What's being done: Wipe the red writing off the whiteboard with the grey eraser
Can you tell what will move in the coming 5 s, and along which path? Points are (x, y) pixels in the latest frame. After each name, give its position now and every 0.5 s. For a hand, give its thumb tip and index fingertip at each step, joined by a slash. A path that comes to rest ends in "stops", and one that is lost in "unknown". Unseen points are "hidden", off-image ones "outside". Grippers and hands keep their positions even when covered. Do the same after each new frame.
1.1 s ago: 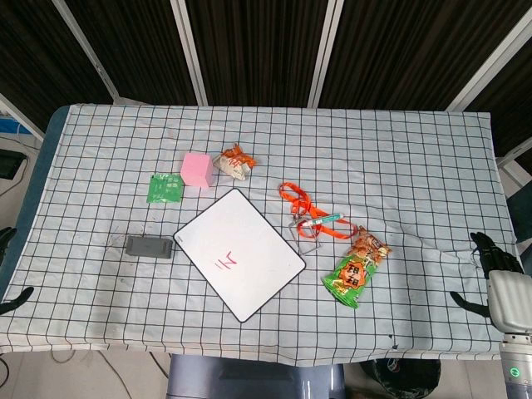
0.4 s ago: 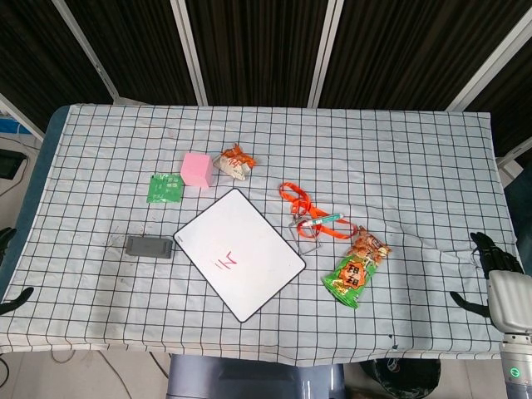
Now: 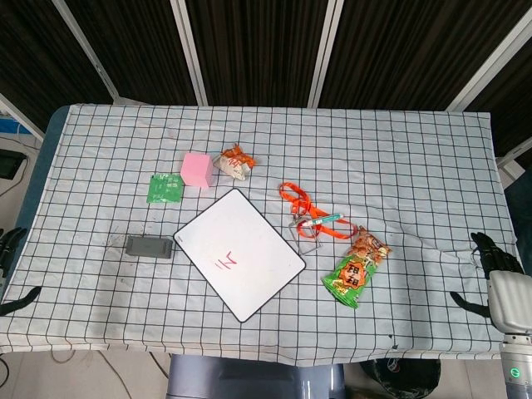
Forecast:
grey eraser: (150, 247) (150, 247) (150, 247) (150, 247) (150, 246) (150, 245) (150, 246) (150, 244) (168, 237) (203, 235) (228, 244)
left robot hand: (40, 288)/(26, 229) (83, 271)/(88, 216) (114, 261)/(127, 210) (129, 259)/(144, 220) (136, 258)/(152, 227) (139, 255)/(153, 229) (142, 256)/(154, 232) (143, 254)/(155, 231) (159, 247)/(172, 224) (191, 245)/(208, 223) (216, 253)/(234, 231)

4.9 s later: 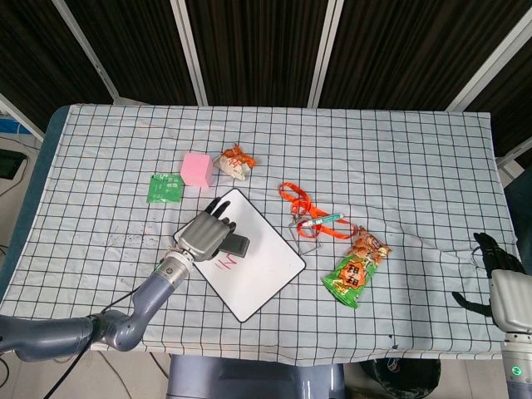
grey eraser: (228, 242) (227, 249) (226, 254) (221, 269) (226, 265) (225, 248) (210, 235) (176, 223) (121, 228) (121, 233) (127, 236)
left robot hand: (216, 251)/(234, 229) (214, 258)/(234, 236) (213, 262)/(234, 241) (208, 277)/(230, 256) (212, 273)/(235, 252) (212, 256)/(235, 235) (199, 243)/(219, 221) (165, 233)/(182, 209) (113, 238)/(125, 214) (116, 244)/(128, 220) (121, 254)/(140, 209)

